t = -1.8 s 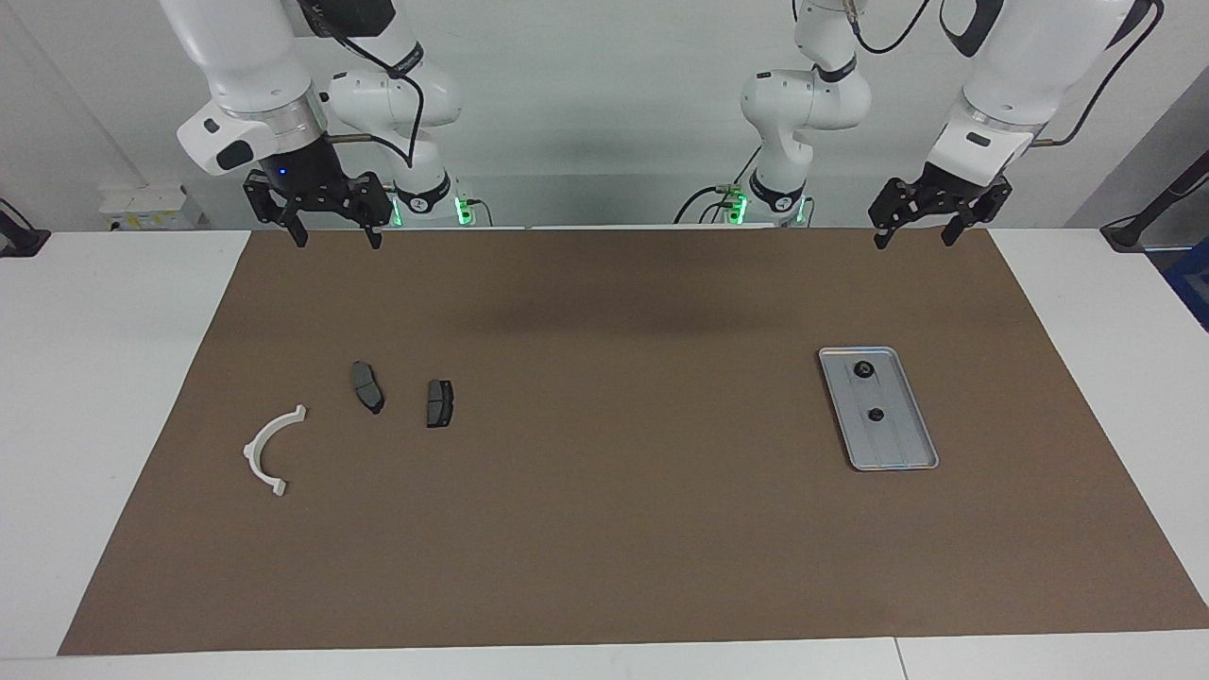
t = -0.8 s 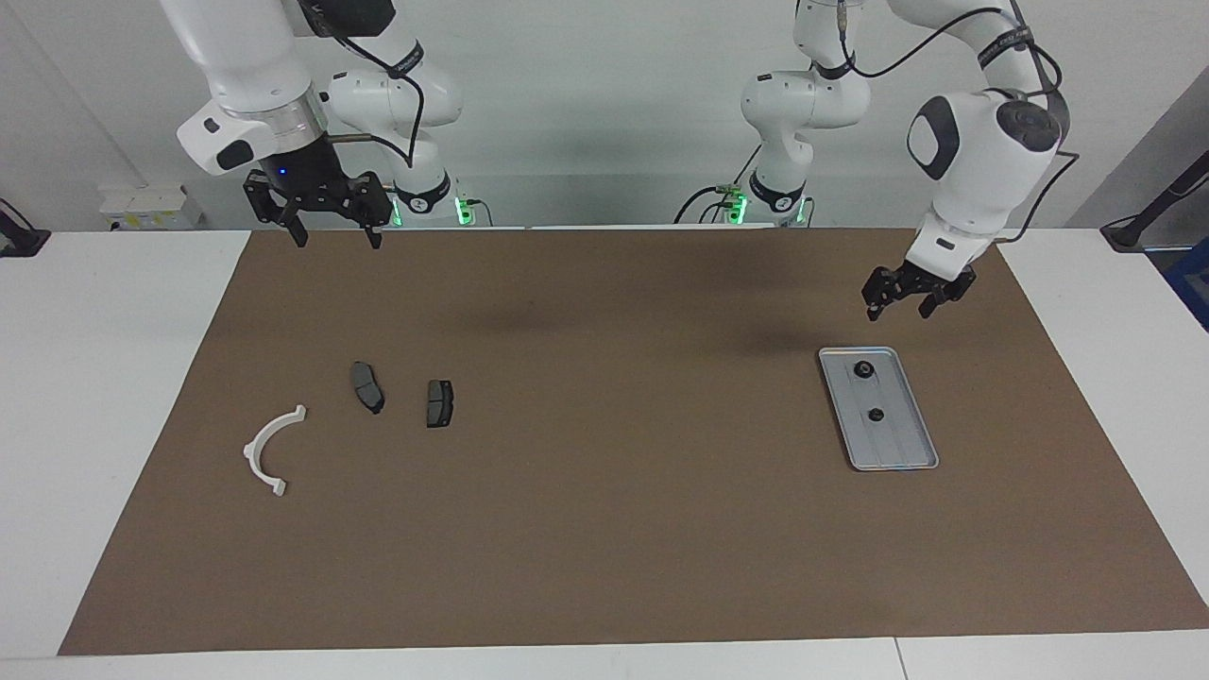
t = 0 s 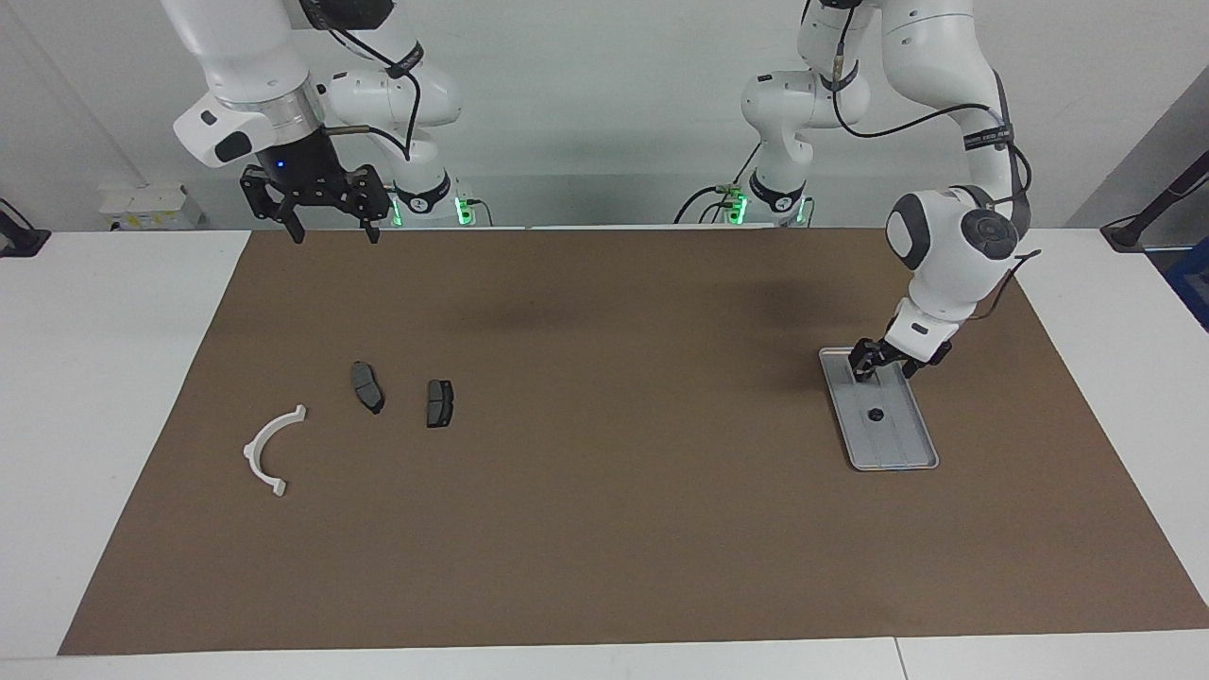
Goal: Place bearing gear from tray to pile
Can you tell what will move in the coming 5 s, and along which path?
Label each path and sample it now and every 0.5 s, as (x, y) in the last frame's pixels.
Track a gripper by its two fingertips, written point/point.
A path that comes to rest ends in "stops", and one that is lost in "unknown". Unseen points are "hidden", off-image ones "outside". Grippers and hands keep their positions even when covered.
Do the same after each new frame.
larger black bearing gear: (863, 368) (863, 368) (863, 368) (863, 368) (870, 370) (747, 357) (636, 352) (622, 368) (613, 377) stops
robot's left gripper: (858, 380)/(901, 376) (851, 376)/(891, 373) (847, 373)/(885, 370) (850, 372)/(876, 370) (861, 375)/(878, 374) (746, 364)/(765, 359) (623, 363)/(640, 357) (610, 382)/(626, 377) (603, 383)/(620, 378) (600, 387)/(622, 381) (646, 390)/(696, 377)
robot's right gripper: (301, 240)/(370, 240) (305, 289)/(369, 291) (302, 334)/(361, 337) (299, 335)/(359, 339) (299, 335)/(358, 339) (299, 335)/(358, 339) (298, 335)/(358, 339) (297, 335)/(356, 339) (295, 335)/(354, 339) (298, 335)/(358, 339) (343, 332)/(401, 339)

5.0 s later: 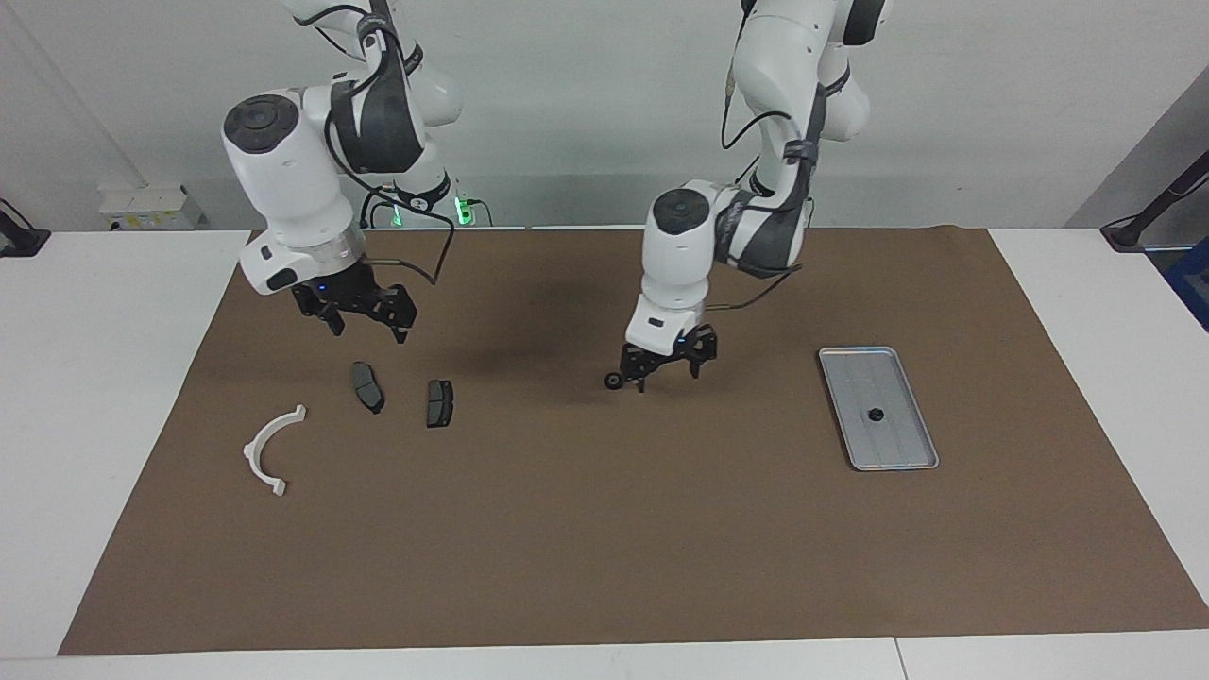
larger black bearing gear: (612, 380) (612, 380) (612, 380) (612, 380) (612, 380) (612, 380) (617, 383) (592, 393) (506, 425) (411, 459) (346, 486)
smaller black bearing gear: (875, 414) (875, 414) (875, 414) (875, 414) (875, 414) (875, 414) (875, 414) (875, 414) (791, 392) (694, 367) (621, 367)
robot's left gripper: (641, 391)/(690, 377) (853, 368)/(909, 362) (862, 391)/(913, 389) (859, 396)/(909, 393) (850, 404)/(899, 401) (851, 409)/(899, 406) (853, 416)/(897, 413) (872, 419)/(890, 417) (885, 405)/(899, 404) (742, 369)/(757, 366) (611, 372)/(624, 367)
robot's right gripper: (339, 332)/(398, 339) (475, 328)/(528, 343) (562, 350)/(609, 371) (600, 372)/(643, 394) (598, 378)/(640, 401) (601, 381)/(636, 400) (610, 386)/(626, 395) (589, 393)/(605, 402) (413, 403)/(435, 406) (324, 453)/(347, 451) (337, 495)/(358, 492)

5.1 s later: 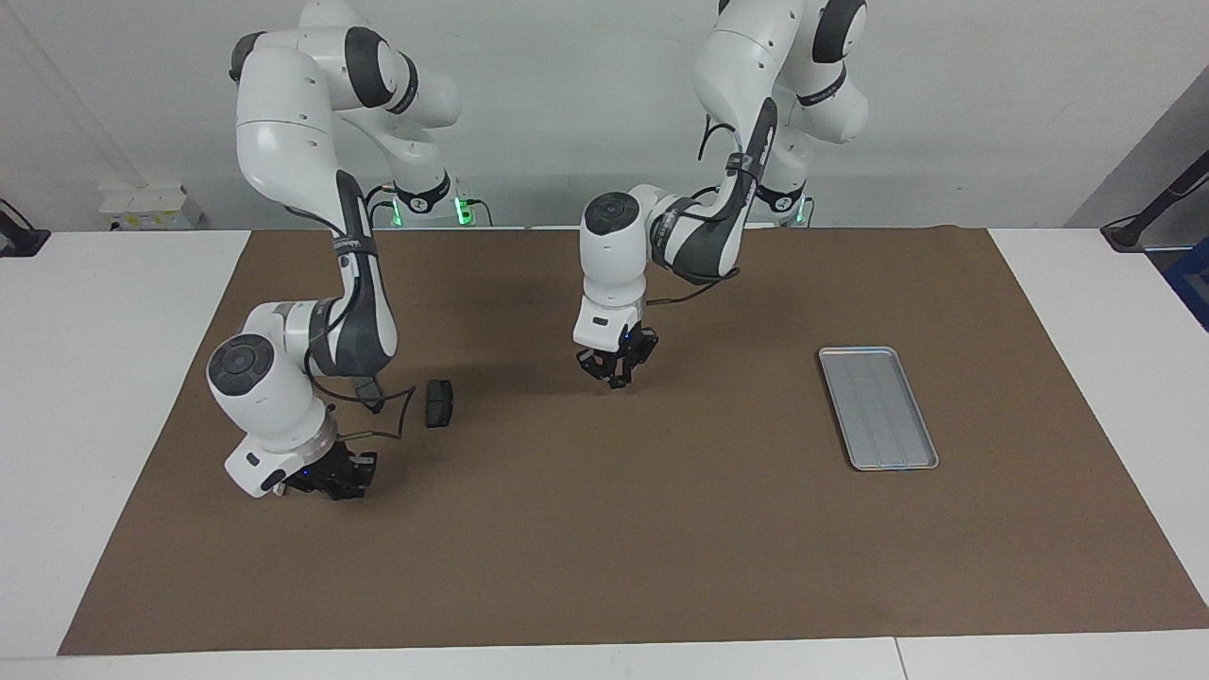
smaller black bearing gear: (618, 382) (627, 396) (627, 397) (627, 397) (627, 397) (627, 397) (627, 397) (627, 397) (627, 397) (549, 417) (443, 457)
robot's left gripper: (612, 387)/(624, 382) (619, 403)/(632, 398) (633, 414)/(661, 403) (851, 344)/(906, 327) (1002, 234)/(1062, 224) (955, 244)/(1013, 237) (922, 244)/(982, 240) (904, 229)/(966, 227) stops
robot's right gripper: (337, 496)/(359, 494) (329, 496)/(363, 492) (307, 455)/(369, 448) (432, 388)/(488, 403) (555, 373)/(605, 394) (596, 387)/(639, 410) (604, 393)/(641, 413) (610, 390)/(646, 408) (621, 398)/(633, 404) (573, 408)/(585, 414) (417, 463)/(432, 465)

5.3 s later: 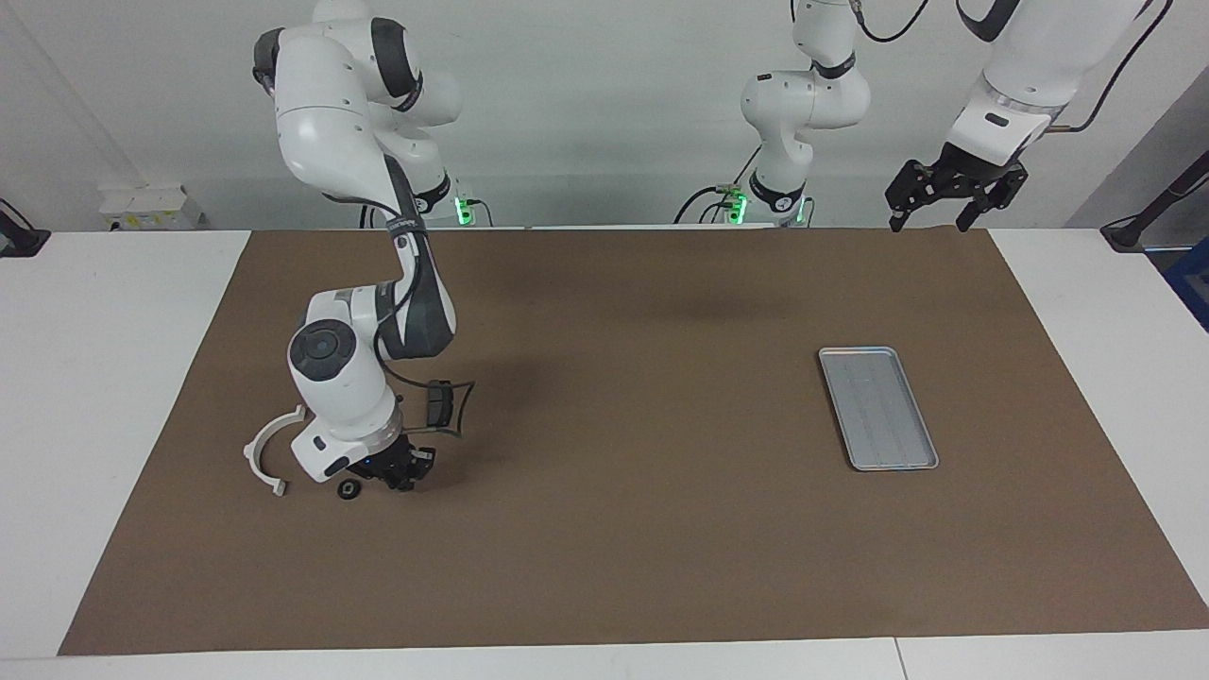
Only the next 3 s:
robot's right gripper: (395, 485)/(409, 485) (390, 490)/(412, 490) (368, 484)/(424, 484) (346, 466)/(406, 467) (306, 263)/(375, 267) (317, 197)/(385, 199) (322, 198)/(389, 200)

